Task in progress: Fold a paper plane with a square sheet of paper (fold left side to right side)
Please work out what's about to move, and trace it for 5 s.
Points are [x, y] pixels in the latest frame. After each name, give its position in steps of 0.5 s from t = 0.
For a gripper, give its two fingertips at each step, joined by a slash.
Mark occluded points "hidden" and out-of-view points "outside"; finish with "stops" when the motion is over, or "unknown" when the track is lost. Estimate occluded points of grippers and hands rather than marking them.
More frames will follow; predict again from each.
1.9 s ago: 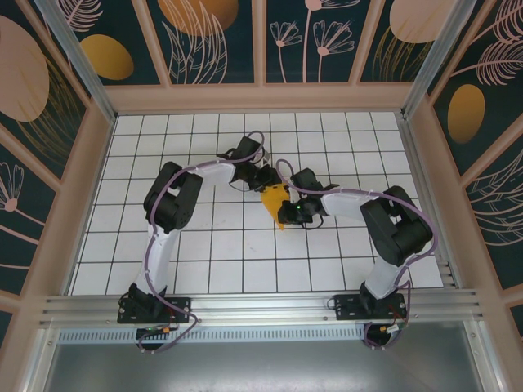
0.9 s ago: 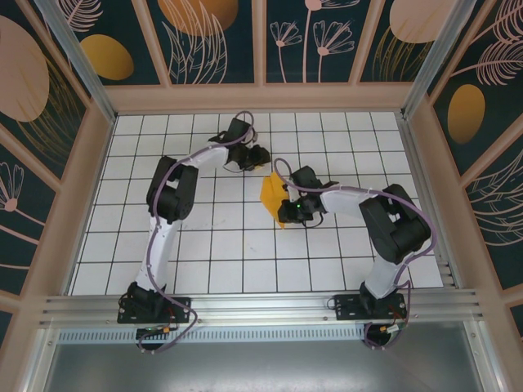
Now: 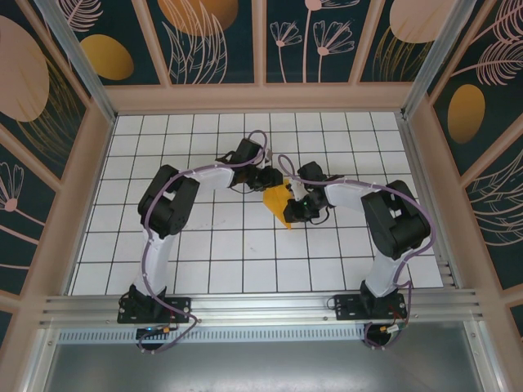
robot's right gripper: [287, 221]/[289, 221] [291, 218]/[294, 218] [278, 201]/[280, 202] [279, 203]/[281, 204] [281, 205]/[282, 206] [285, 213]/[286, 213] [293, 226]/[294, 226] [282, 204]/[283, 204] [279, 199]/[280, 200] [282, 204]/[283, 204] [284, 210]/[288, 211]

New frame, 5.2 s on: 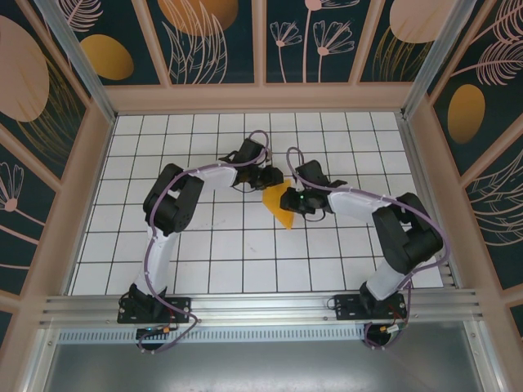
orange paper sheet: [279, 199] [281, 197] [283, 197] [283, 196] [281, 170] [283, 157] [286, 149] [287, 146] stops
robot's left gripper: [276, 183]/[281, 181] [264, 154]/[274, 151] [280, 192]/[292, 189] [289, 195]/[295, 194] [285, 177]/[287, 176] [285, 139]/[287, 138] [290, 144]/[291, 143] stops
robot's right gripper: [283, 205]/[287, 206] [301, 197]/[309, 199] [318, 195]/[329, 199] [322, 196]/[334, 200] [317, 188]/[329, 196] [302, 177]/[306, 181] [287, 174]/[290, 175] [286, 175]/[288, 176] [292, 173]/[296, 175] [292, 177]/[299, 177] [287, 178]/[291, 178]

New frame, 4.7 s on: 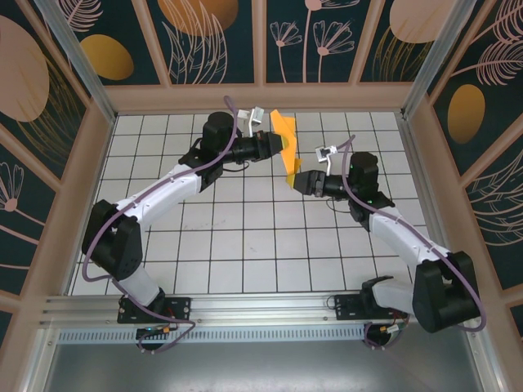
orange paper sheet: [287, 145] [288, 144] [285, 146] [290, 147] [293, 161] [296, 176] [299, 190] [299, 190] [299, 190] [299, 190] [294, 196]
robot's left gripper: [286, 144]/[287, 143] [288, 143]/[289, 143] [290, 146]/[291, 145] [282, 152]/[290, 149] [228, 148]/[242, 146] [190, 151]/[206, 147] [194, 153]/[210, 148] [235, 166]/[249, 162] [280, 173]/[299, 169] [276, 181]/[296, 178] [284, 185]/[289, 184]
robot's right gripper: [287, 179]/[292, 179] [287, 178]/[290, 178] [287, 178]/[289, 179] [292, 175]/[294, 175] [308, 177]/[311, 177] [310, 201]/[312, 200] [291, 221]/[302, 210] [303, 187]/[324, 186] [326, 183]/[345, 189] [328, 187]/[347, 194] [327, 187]/[345, 194]

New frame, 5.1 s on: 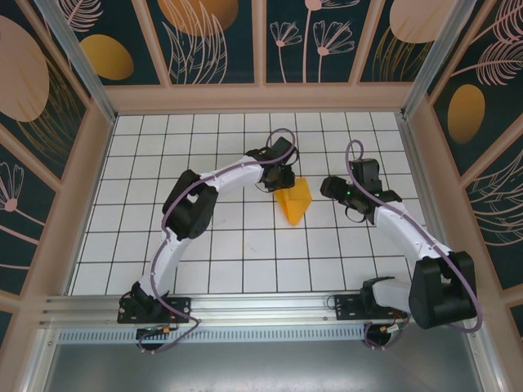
orange paper sheet: [293, 197] [299, 186] [300, 192] [299, 194] [299, 197] [298, 198] [297, 198] [296, 198] stops
robot's left gripper: [284, 185]/[289, 184] [286, 174]/[294, 173] [287, 180]/[294, 179] [286, 182]/[292, 181] [287, 183]/[294, 182] [277, 171]/[288, 169] [283, 203]/[287, 201] [283, 208]/[287, 205] [282, 205]/[284, 203] stops
robot's right gripper: [326, 187]/[343, 194] [314, 189]/[328, 197] [313, 194]/[325, 203] [314, 193]/[323, 201] [311, 195]/[315, 199] [309, 200]/[310, 200] [307, 199]/[308, 200] [305, 200]/[307, 201] [303, 200]/[308, 203] [294, 205]/[301, 209] [288, 214]/[294, 218]

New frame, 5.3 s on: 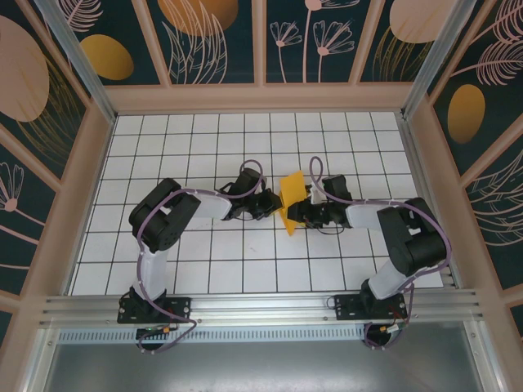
robot's left gripper: [279, 208]/[282, 206] [279, 208]/[282, 206] [279, 208]/[281, 206] [279, 208]/[281, 206] [279, 208]/[281, 206] [273, 207]/[279, 203] [271, 210]/[275, 206] [280, 219]/[287, 213] stops

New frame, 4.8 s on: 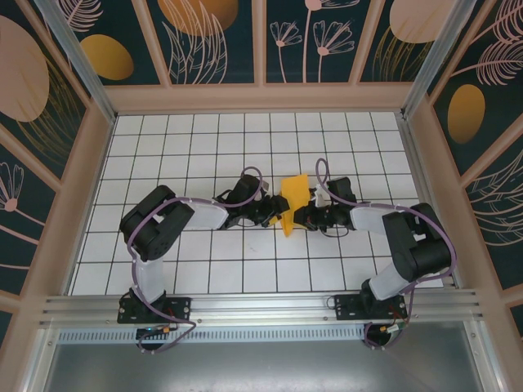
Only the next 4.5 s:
robot's left gripper: [281, 218]/[290, 210] [278, 217]/[287, 210] [281, 216]/[288, 210] [280, 217]/[287, 212] [280, 217]/[287, 212] [272, 204]/[281, 197] [285, 193]/[291, 188] [279, 204]/[285, 199] stops
robot's right gripper: [291, 221]/[292, 222] [291, 221]/[292, 222] [291, 221]/[293, 222] [287, 222]/[289, 223] [283, 223]/[287, 225] [286, 224]/[287, 225] [285, 223]/[287, 224] [284, 224]/[287, 226] [284, 222]/[289, 224] [282, 228]/[285, 230]

